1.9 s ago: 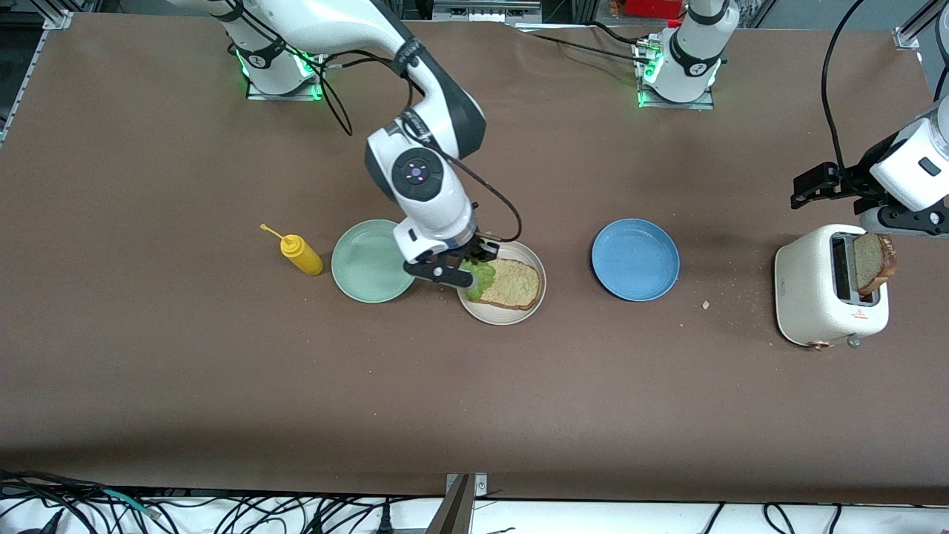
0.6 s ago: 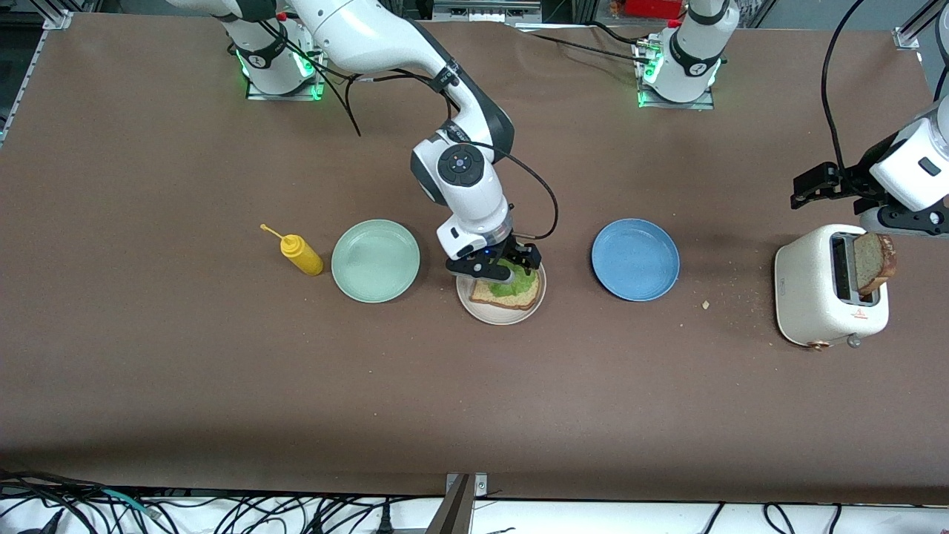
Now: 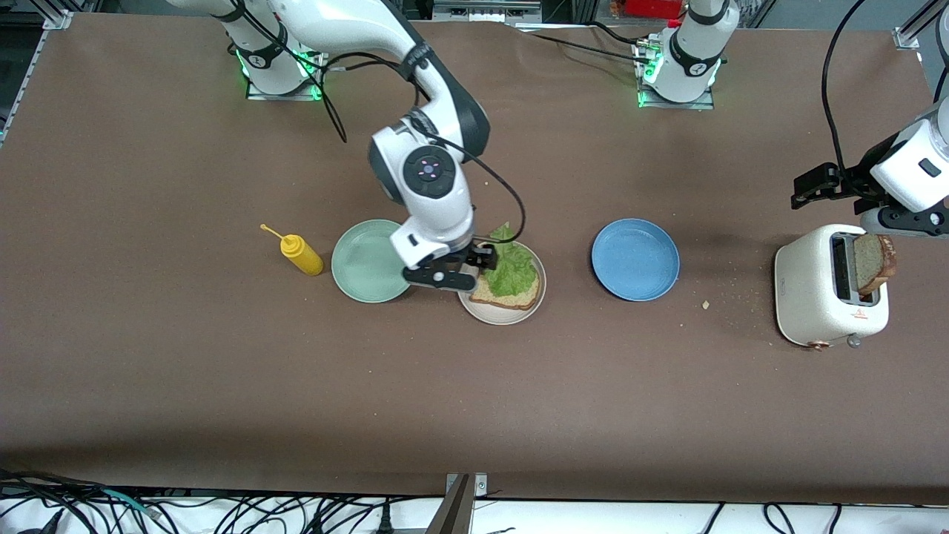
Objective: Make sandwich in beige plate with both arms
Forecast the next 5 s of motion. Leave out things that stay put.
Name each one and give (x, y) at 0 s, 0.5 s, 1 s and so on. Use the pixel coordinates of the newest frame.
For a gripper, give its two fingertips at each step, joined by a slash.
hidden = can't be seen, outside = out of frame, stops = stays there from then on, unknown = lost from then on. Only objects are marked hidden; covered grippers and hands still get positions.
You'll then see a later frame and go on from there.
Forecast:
toasted bread slice: (873, 263) (873, 263) (873, 263) (873, 263) (873, 263) (873, 263) (879, 264) (886, 262) (865, 259) (763, 252) (661, 244)
robot's left gripper: (795, 202)/(853, 207) (814, 212)/(873, 214) (848, 231)/(904, 235) (869, 246)/(923, 251) (868, 253)/(919, 259) (865, 257)/(906, 261) (885, 263)/(892, 264) (904, 261)/(909, 262) (890, 251)/(896, 253) (771, 246)/(775, 248) (650, 244)/(653, 245)
robot's right gripper: (436, 263)/(479, 270) (318, 254)/(369, 259) (187, 231)/(246, 233) (153, 227)/(214, 231) (103, 226)/(160, 231) (87, 189)/(148, 190) stops

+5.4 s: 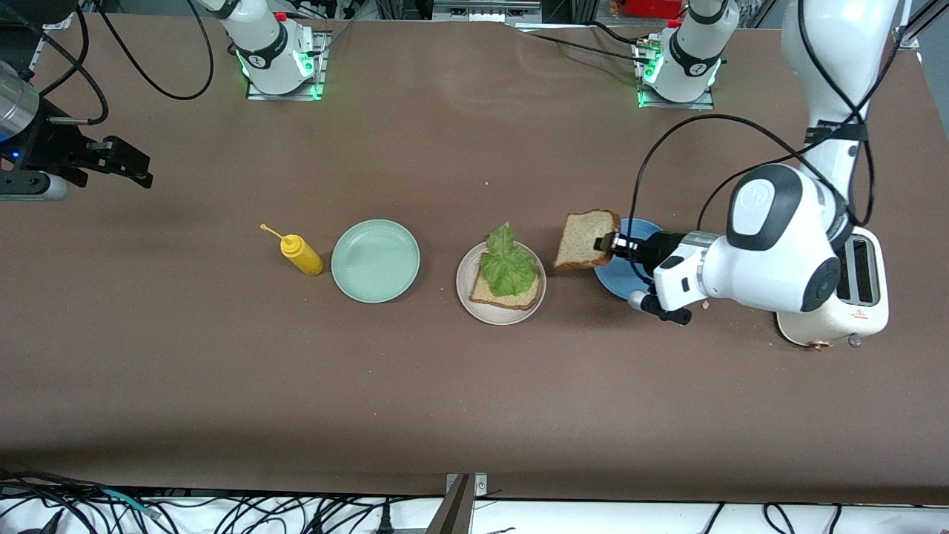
toasted bread slice: (587, 239) (540, 251) (508, 257) (500, 259) (496, 262) (496, 269) stops
robot's left gripper: (598, 242)/(601, 243) (544, 255)/(547, 256) (518, 259)/(521, 260) (504, 260)/(507, 261) (507, 269)/(510, 270) (503, 280)/(521, 282) (519, 296)/(550, 297) (578, 319)/(610, 319) (645, 314)/(684, 316) (707, 300)/(753, 304) (771, 279)/(822, 285)
robot's right gripper: (87, 182)/(147, 183) (87, 182)/(147, 183) (87, 182)/(146, 183) (86, 182)/(146, 183) (86, 182)/(146, 183) (86, 182)/(146, 183) (86, 182)/(146, 183) (86, 182)/(146, 183) (87, 182)/(147, 184) (72, 187)/(131, 191) (53, 182)/(112, 187)

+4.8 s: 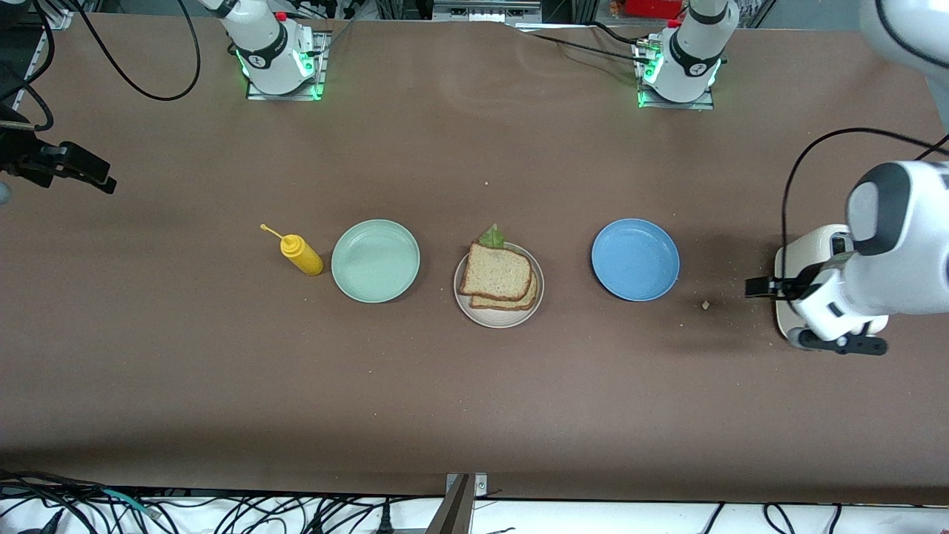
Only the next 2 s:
robot's left gripper: (748, 291)/(797, 296) (781, 264)/(834, 269) (800, 216)/(859, 222) (815, 153)/(879, 157) (819, 159)/(885, 163)

